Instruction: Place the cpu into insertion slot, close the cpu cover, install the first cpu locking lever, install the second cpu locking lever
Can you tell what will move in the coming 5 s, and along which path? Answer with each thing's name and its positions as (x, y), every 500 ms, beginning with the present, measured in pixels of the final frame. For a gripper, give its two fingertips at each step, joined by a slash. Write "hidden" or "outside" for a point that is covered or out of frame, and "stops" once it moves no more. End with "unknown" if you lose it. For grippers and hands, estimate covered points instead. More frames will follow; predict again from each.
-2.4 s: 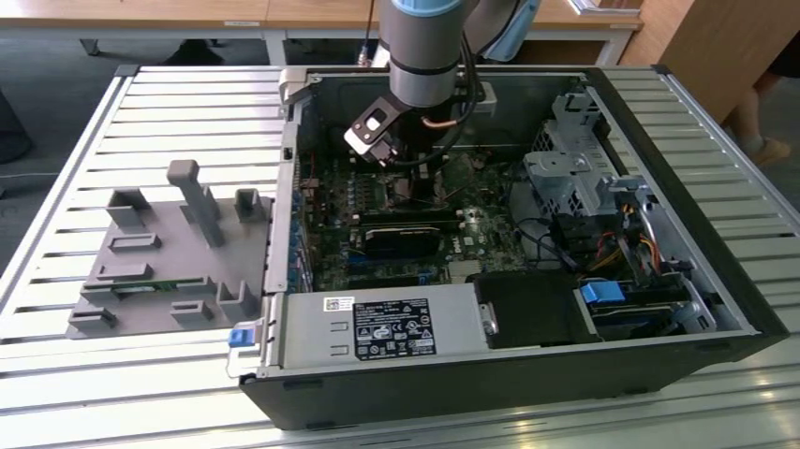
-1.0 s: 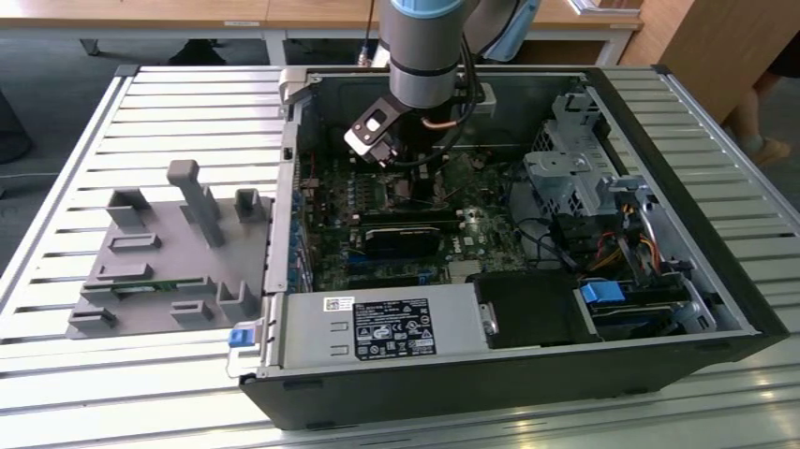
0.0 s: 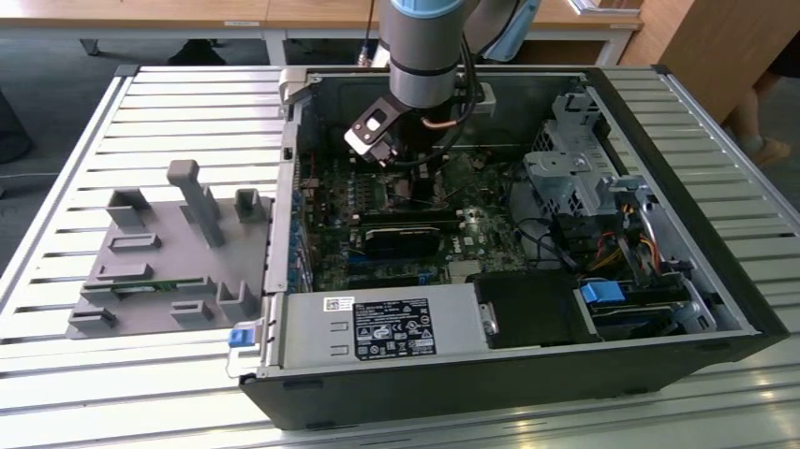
gripper: (423, 224)/(417, 197) (423, 224)/(418, 197) (424, 223)/(418, 197) (424, 220)/(418, 193) (423, 218)/(417, 191) (422, 212)/(419, 198) (421, 208)/(420, 203) stops

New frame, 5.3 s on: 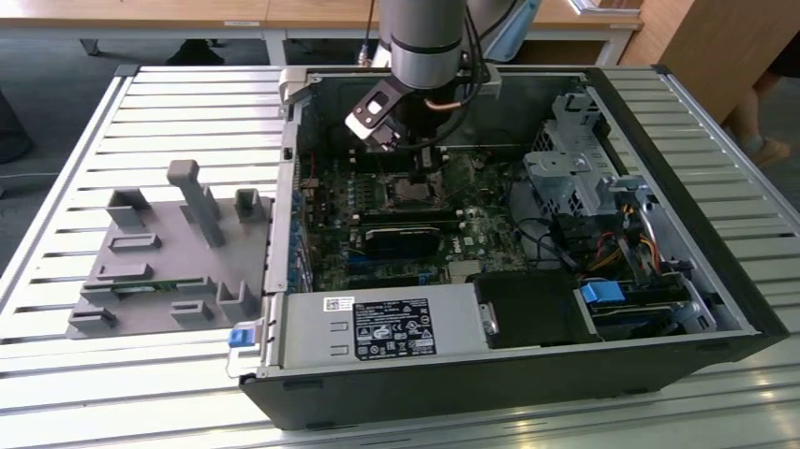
gripper: (424, 201)/(424, 201) (424, 200)/(424, 199) (424, 195)/(424, 194) (425, 186)/(425, 185) (425, 184)/(425, 183) (426, 186)/(425, 185) (426, 187)/(426, 186) (433, 186)/(433, 186) (444, 186)/(444, 185) (451, 184)/(451, 183) (456, 183)/(456, 182)

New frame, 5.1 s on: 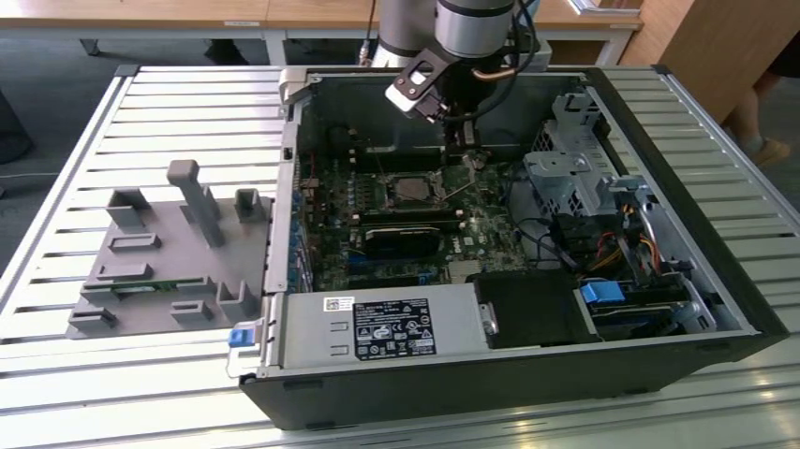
gripper: (457, 183)/(457, 182) (460, 182)/(460, 182) (464, 182)/(464, 181) (467, 182)/(467, 181) (471, 181)/(471, 180) (474, 181)/(474, 180) (477, 181)/(477, 180) (479, 180)/(479, 180) stops

